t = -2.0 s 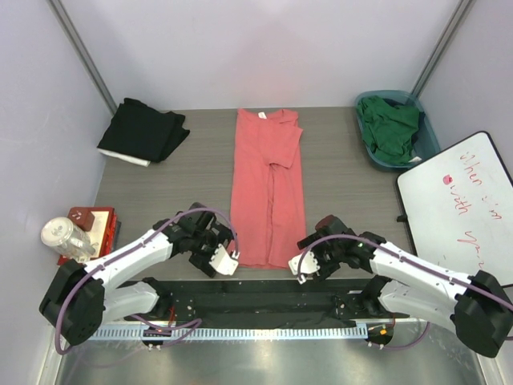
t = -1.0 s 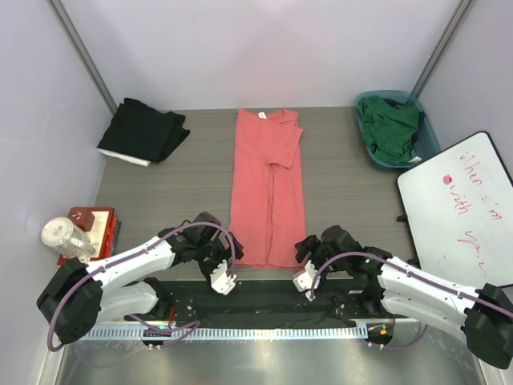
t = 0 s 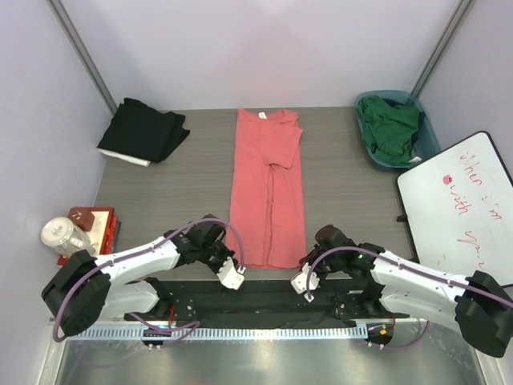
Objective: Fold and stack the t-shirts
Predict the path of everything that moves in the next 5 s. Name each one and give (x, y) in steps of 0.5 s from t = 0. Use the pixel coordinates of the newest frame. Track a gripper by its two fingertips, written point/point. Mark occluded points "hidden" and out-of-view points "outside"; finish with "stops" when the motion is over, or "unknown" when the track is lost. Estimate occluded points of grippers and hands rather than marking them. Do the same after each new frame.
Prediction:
coral red t-shirt: (268, 189) (267, 182) (266, 169) (266, 163) (266, 160) (266, 160) (266, 160) (266, 160) (266, 160) (268, 162) (271, 179)
robot's left gripper: (232, 259)/(232, 259) (243, 231)/(243, 231) (237, 194)/(237, 194) (241, 171)/(241, 172) (241, 158)/(242, 167) (235, 145)/(239, 158) (233, 197)/(231, 213) (238, 207)/(235, 222) (241, 197)/(239, 211) (241, 206)/(241, 206) (235, 217)/(235, 218)
robot's right gripper: (299, 263)/(299, 263) (290, 235)/(290, 235) (293, 204)/(293, 204) (292, 172)/(292, 172) (291, 167)/(293, 152) (304, 156)/(310, 139) (300, 200)/(300, 180) (293, 224)/(290, 204) (293, 216)/(291, 199) (291, 202)/(291, 201) (293, 218)/(293, 217)

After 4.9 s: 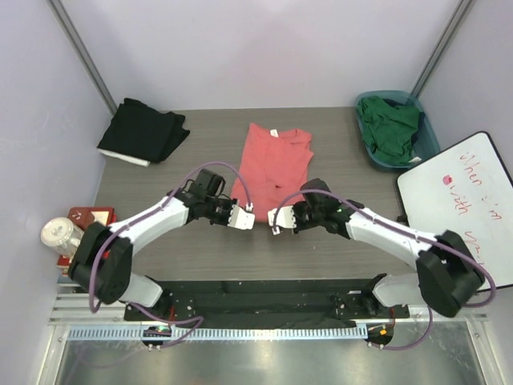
coral red t-shirt: (272, 175) (269, 195) (267, 209) (267, 210) (268, 207) (269, 207) (269, 207) (269, 207) (269, 207) (270, 207) (273, 208)
robot's left gripper: (236, 217)/(236, 217) (231, 217)/(231, 217) (234, 211)/(233, 211) (243, 190)/(243, 190) (240, 168)/(242, 183) (240, 157)/(242, 172) (218, 191)/(232, 197) (223, 203)/(237, 199) (238, 201)/(251, 197) (244, 202)/(256, 198) (254, 205)/(259, 203)
robot's right gripper: (293, 216)/(293, 215) (287, 219)/(287, 219) (290, 231)/(290, 231) (298, 202)/(298, 202) (303, 180)/(307, 159) (308, 173)/(319, 151) (308, 193)/(326, 177) (301, 181)/(319, 168) (313, 209)/(332, 197) (311, 213)/(329, 202) (306, 214)/(324, 201)

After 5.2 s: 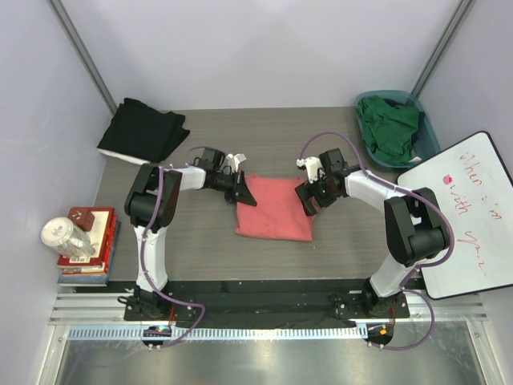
coral red t-shirt: (274, 209) (259, 178) (232, 166) (204, 154) (175, 141) (149, 129) (143, 126) stops
robot's left gripper: (256, 205)/(256, 205) (247, 168)/(247, 168) (217, 159)/(217, 159) (184, 138)/(185, 138) (152, 122)/(153, 122) (133, 106)/(134, 106) (126, 103)/(126, 103) (121, 108)/(121, 108) (103, 94)/(121, 110) (119, 117)/(138, 132) (146, 128)/(174, 134)
robot's right gripper: (306, 213)/(323, 201) (313, 204)/(331, 189) (320, 193)/(339, 176) (322, 191)/(341, 173) (323, 190)/(342, 173) (323, 190)/(342, 173) (323, 190)/(342, 173) (323, 190)/(342, 173) (323, 190)/(342, 172) (323, 189)/(342, 172) (324, 171)/(347, 154)

